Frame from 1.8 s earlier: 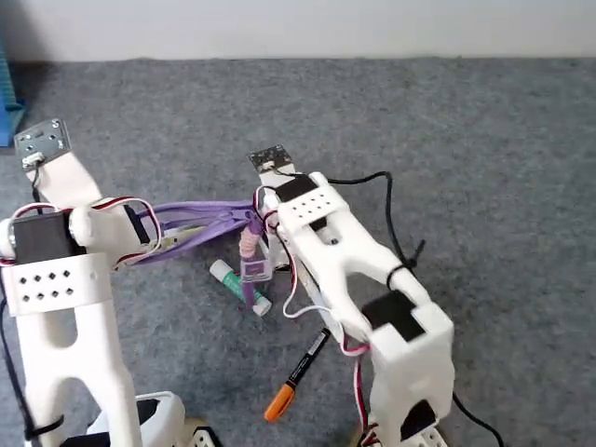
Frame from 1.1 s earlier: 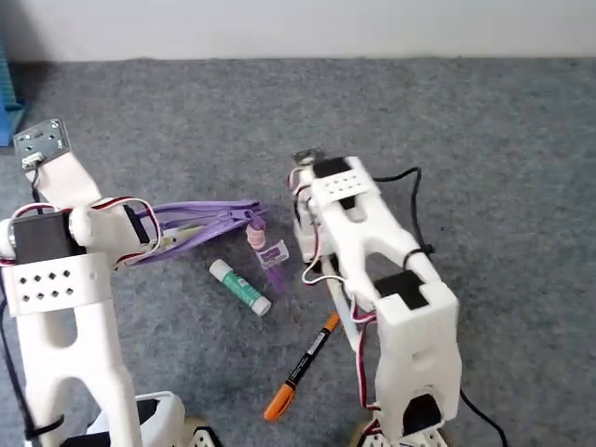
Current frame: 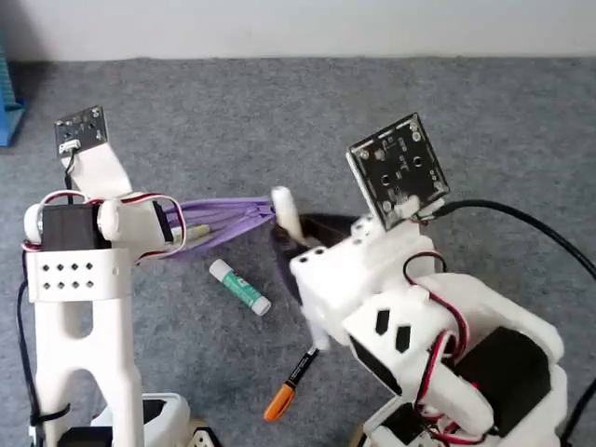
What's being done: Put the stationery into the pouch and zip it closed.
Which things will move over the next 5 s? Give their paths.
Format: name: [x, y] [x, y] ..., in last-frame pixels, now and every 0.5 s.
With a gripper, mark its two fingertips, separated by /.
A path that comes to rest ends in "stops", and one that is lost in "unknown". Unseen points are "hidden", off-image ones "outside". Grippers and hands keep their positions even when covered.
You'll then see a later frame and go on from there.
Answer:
purple mesh zipper pouch: [201, 229] [201, 229] [201, 229] [201, 229] [201, 229] [201, 228] [197, 227] [181, 226] stops
white pen: [302, 270] [233, 203] [197, 184] [205, 185] [219, 223] [182, 238] [178, 238] [149, 242] stops
orange and black marker: [302, 367] [302, 367] [302, 367] [302, 367] [302, 367] [302, 367] [302, 367] [302, 367] [302, 367] [302, 367] [297, 348]
left gripper: [160, 237]/[169, 234] [160, 237]/[169, 234] [160, 237]/[169, 234] [160, 237]/[169, 234] [160, 237]/[169, 234] [160, 237]/[169, 234] [155, 235]/[164, 232] [133, 235]/[141, 232] stops
right gripper: [276, 228]/[298, 218] [193, 161]/[216, 149] [149, 146]/[170, 129] [165, 152]/[184, 138] [197, 181]/[226, 153] [288, 206]/[322, 201] [338, 315]/[367, 306] [314, 333]/[345, 331] [316, 329]/[342, 330] [319, 325]/[339, 328] [312, 304]/[329, 306]

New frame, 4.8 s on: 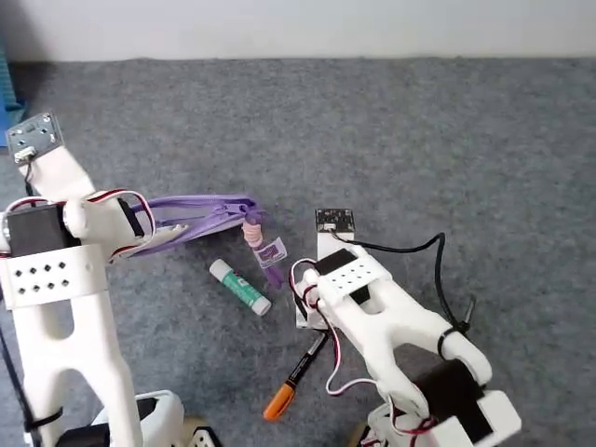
purple mesh zipper pouch: [181, 226] [185, 226] [189, 226] [191, 226] [191, 226] [186, 226] [170, 224] [150, 221] [134, 223] [115, 225] [104, 225]
white pen: [149, 242] [159, 241] [169, 239] [173, 238] [173, 238] [162, 240] [136, 241] [119, 240] [107, 241] [89, 244] [77, 247]
orange and black marker: [302, 367] [290, 320] [279, 272] [230, 213] [195, 185] [198, 216] [172, 230] [152, 228] [139, 232] [121, 234] [108, 236]
left gripper: [133, 235]/[141, 232] [141, 234]/[149, 232] [149, 234]/[157, 231] [152, 234]/[160, 231] [152, 234]/[160, 231] [145, 233]/[153, 231] [126, 232]/[134, 229] [110, 232]/[118, 228] [98, 233]/[106, 230] [81, 237]/[88, 233] [70, 240]/[77, 235]
right gripper: [320, 322]/[337, 328] [299, 276]/[318, 274] [277, 229]/[298, 220] [210, 167]/[231, 153] [164, 142]/[184, 125] [207, 199]/[223, 182] [246, 265]/[256, 250] [245, 297]/[258, 283] [243, 292]/[260, 277] [253, 293]/[271, 274] [238, 295]/[257, 276]

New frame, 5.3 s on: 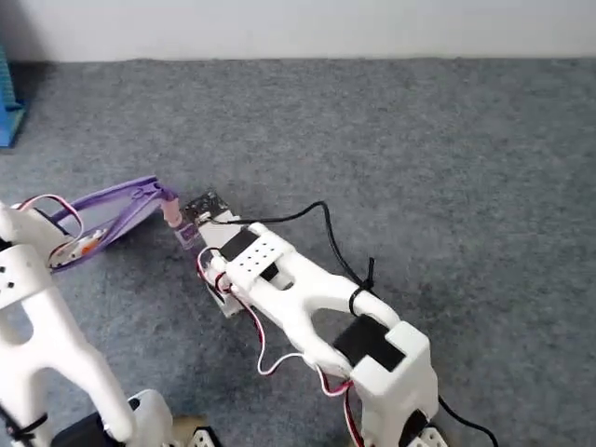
purple mesh zipper pouch: [101, 225] [101, 225] [144, 213] [170, 205] [170, 205] [170, 208] [170, 208] [164, 213] [160, 217] stops
white pen: [74, 248] [74, 248] [123, 231] [152, 221] [152, 221] [152, 223] [152, 223] [144, 228] [139, 232] [140, 232] hidden
orange and black marker: [105, 237] [105, 237] [148, 219] [173, 208] [173, 208] [173, 210] [173, 210] [167, 216] [163, 221] [164, 221] hidden
green and white glue stick: hidden hidden hidden [370, 260] [369, 278] [363, 291] [318, 291] [236, 232] [167, 179] [158, 180] [158, 211]
left gripper: [67, 240]/[74, 236] [67, 240]/[74, 236] [114, 230]/[121, 226] [142, 223]/[149, 220] [142, 223]/[149, 220] [142, 226]/[149, 223] [142, 226]/[149, 223] [134, 228]/[142, 224] stops
right gripper: [226, 292]/[245, 278] [264, 287]/[282, 275] [324, 271]/[343, 258] [356, 258]/[377, 246] [345, 259]/[371, 248] [342, 277]/[363, 265] [300, 276]/[322, 266] [209, 215]/[238, 201] [134, 161]/[168, 143] [128, 164]/[160, 146] [164, 183]/[182, 171]

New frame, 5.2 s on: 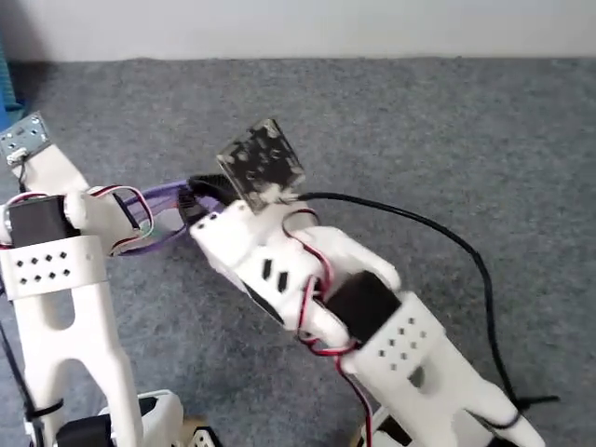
purple mesh zipper pouch: [163, 218] [165, 216] [155, 210] [156, 206] [163, 202] [190, 193] [194, 207] stops
orange and black marker: hidden [168, 212] hidden [155, 214] [155, 214] hidden hidden hidden hidden hidden hidden
green and white glue stick: [156, 225] [158, 225] [151, 215] hidden hidden [175, 193] [181, 210] [182, 213] [183, 212] [188, 206] [183, 212]
left gripper: [129, 229]/[137, 225] [129, 229]/[137, 225] [128, 229]/[135, 225] [128, 230]/[135, 226] [132, 226]/[140, 222] [145, 211]/[153, 207] [153, 218]/[160, 214] stops
right gripper: [181, 191]/[191, 181] [230, 242]/[237, 233] [160, 223]/[168, 214] [201, 200]/[209, 193] [197, 214]/[204, 206] [262, 181]/[270, 174] [294, 193]/[301, 186] [251, 191]/[259, 185] [186, 196]/[194, 190] [234, 178]/[241, 171] [186, 185]/[194, 178]

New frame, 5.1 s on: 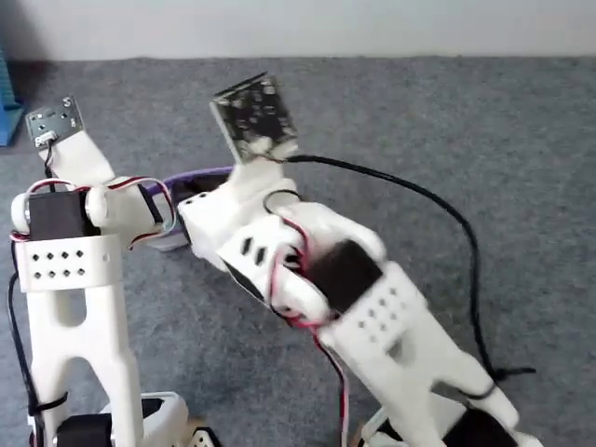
purple mesh zipper pouch: [195, 209] [196, 211] [195, 209] [195, 209] [195, 209] [195, 209] [195, 209] [224, 210] [285, 218] [355, 228] [409, 235]
green and white glue stick: [182, 213] [203, 212] [205, 207] [205, 207] [205, 207] [205, 207] [205, 207] [229, 213] [251, 232] [260, 257] [266, 277]
left gripper: [153, 222]/[160, 218] [157, 222]/[164, 218] [153, 222]/[160, 218] [153, 222]/[160, 218] [153, 222]/[160, 218] [153, 222]/[160, 218] [153, 222]/[160, 218] [184, 215]/[216, 206] [214, 217]/[274, 206] [228, 227]/[307, 220] [239, 244]/[331, 241]
right gripper: [172, 188]/[180, 181] [223, 200]/[230, 193] [270, 202]/[278, 195] [279, 235]/[293, 225] [259, 220]/[281, 205] [250, 206]/[275, 191] [257, 205]/[278, 193] [281, 234]/[303, 223] [311, 252]/[336, 241] [338, 249]/[364, 242] [360, 244]/[387, 240]

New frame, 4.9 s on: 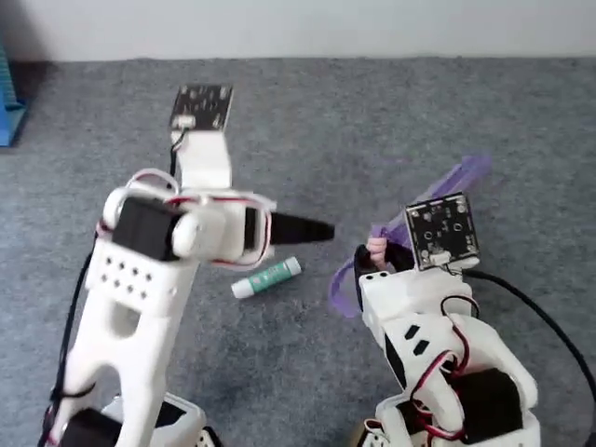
purple mesh zipper pouch: [410, 237] [406, 231] [407, 235] [414, 224] [414, 221] [414, 220] [413, 220] [398, 224] [404, 210] [408, 207] [409, 207]
white pen: hidden hidden hidden hidden hidden hidden hidden [386, 243] [393, 234] stops
green and white glue stick: [266, 277] [266, 277] [266, 277] [266, 277] [266, 277] [260, 272] [251, 259] [237, 234] [248, 208] [292, 196] [344, 203]
pale yellow pen: hidden hidden hidden [391, 231] [393, 233] [393, 233] [391, 233] [379, 238] [384, 232] stops
left gripper: [240, 235]/[334, 231] [233, 282]/[316, 283] [195, 283]/[266, 306] [210, 267]/[265, 301] [233, 264]/[269, 294] [240, 264]/[249, 286] [238, 255]/[251, 273] [227, 231]/[244, 246] [232, 213]/[250, 228] [271, 205]/[289, 221] [321, 209]/[337, 228]
right gripper: [360, 247]/[387, 242] [360, 235]/[386, 230] [369, 235]/[392, 231] [385, 210]/[410, 204] [385, 205]/[411, 200] [386, 203]/[412, 198] [386, 199]/[412, 195] [401, 175]/[431, 174] [427, 149]/[457, 153] [433, 144]/[461, 148] [433, 143]/[461, 148]

